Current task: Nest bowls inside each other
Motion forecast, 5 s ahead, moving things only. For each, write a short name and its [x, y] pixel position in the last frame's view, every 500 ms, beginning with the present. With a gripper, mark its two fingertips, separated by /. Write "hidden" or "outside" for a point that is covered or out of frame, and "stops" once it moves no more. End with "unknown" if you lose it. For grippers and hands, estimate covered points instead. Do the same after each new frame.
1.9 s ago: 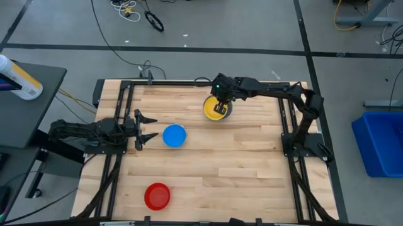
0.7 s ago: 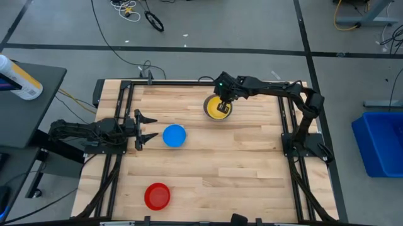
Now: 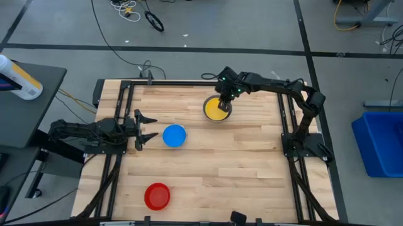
robot's right gripper: [220, 101]/[220, 101] [221, 100]/[221, 100] [221, 99]/[221, 99] [221, 100]/[222, 97] [220, 98]/[220, 97] [221, 99]/[221, 99] [218, 101]/[219, 98] [201, 121]/[202, 115] [216, 132]/[215, 126] [244, 137]/[243, 133] [249, 144]/[248, 141]

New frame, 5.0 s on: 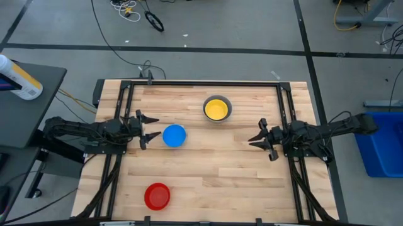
blue bowl: [174, 136] [174, 136] [174, 136] [174, 136] [174, 136] [174, 136] [174, 136] [174, 139] [178, 136] [186, 127] [198, 117]
robot's left gripper: [159, 120]/[161, 132] [159, 120]/[161, 132] [159, 120]/[161, 132] [159, 120]/[162, 132] [161, 125]/[164, 135] [165, 125]/[169, 134] [168, 125]/[173, 134] [172, 128]/[174, 132] [176, 131]/[176, 131] [187, 118]/[187, 119] [194, 105]/[194, 105]
robot's right gripper: [249, 144]/[248, 141] [255, 141]/[254, 138] [257, 143]/[256, 139] [253, 140]/[253, 137] stops

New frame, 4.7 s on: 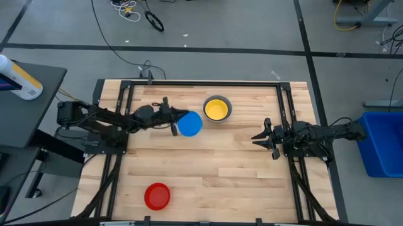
blue bowl: [190, 124] [203, 113] [214, 105] [214, 105] [214, 107] [215, 107] [216, 107] stops
robot's left gripper: [188, 111]/[188, 111] [206, 103]/[206, 104] [213, 94]/[213, 94] [212, 95]/[212, 95] [213, 97]/[213, 97] [213, 97]/[213, 97] [214, 97]/[214, 97] [214, 97]/[214, 97] [214, 98]/[214, 98] [215, 98]/[215, 100] [214, 98]/[217, 103]

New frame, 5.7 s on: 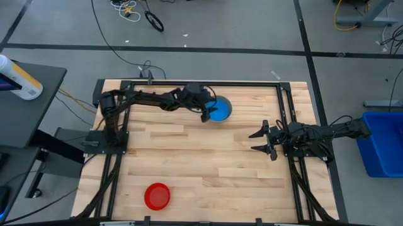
red bowl: [157, 196] [157, 196] [157, 196] [157, 195] [157, 195] [158, 197] [158, 200] [159, 202] [160, 200] [160, 198] [174, 183]
robot's left gripper: [215, 100]/[217, 108] [191, 114]/[192, 123] [165, 157]/[162, 166] [163, 175]/[159, 184] [164, 183]/[160, 192] [164, 182]/[161, 190] [164, 181]/[161, 190] [165, 183]/[163, 192] [165, 185]/[164, 192] [165, 188]/[164, 188] [175, 170]/[175, 170]

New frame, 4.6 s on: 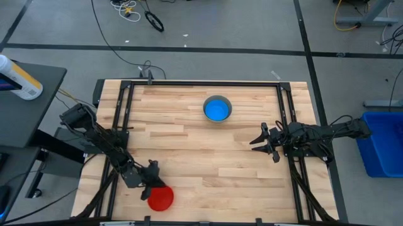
red bowl: [161, 198] [177, 180] [192, 156] [193, 129] [210, 119] [217, 109] [215, 104] [214, 104] [215, 106] stops
robot's left gripper: [166, 186]/[166, 186] [178, 166]/[178, 166] [192, 143]/[192, 143] [191, 117]/[191, 117] [209, 106]/[209, 106] [216, 98]/[216, 98] [214, 92]/[214, 93] [212, 94]/[212, 94] [214, 95]/[214, 95] stops

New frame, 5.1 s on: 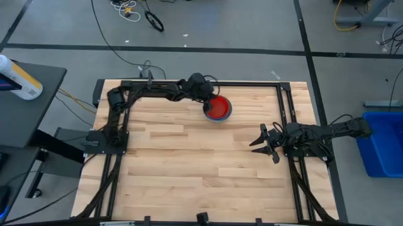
robot's left gripper: [216, 98]/[216, 98] [216, 100]/[216, 100] [216, 101]/[216, 101] [218, 98]/[219, 104] [217, 90]/[221, 99] [218, 90]/[220, 93] [216, 96]/[216, 96] [217, 93]/[217, 93] [229, 101]/[229, 101] [218, 108]/[218, 109] [164, 116]/[164, 117]
robot's right gripper: [251, 151]/[249, 145] [252, 152]/[250, 147] [252, 152]/[250, 147] [252, 152]/[250, 147] [252, 152]/[250, 147] [252, 153]/[249, 146] [252, 153]/[249, 146] [253, 154]/[249, 146] [253, 156]/[249, 147] [258, 160]/[252, 150] [278, 159]/[268, 148]

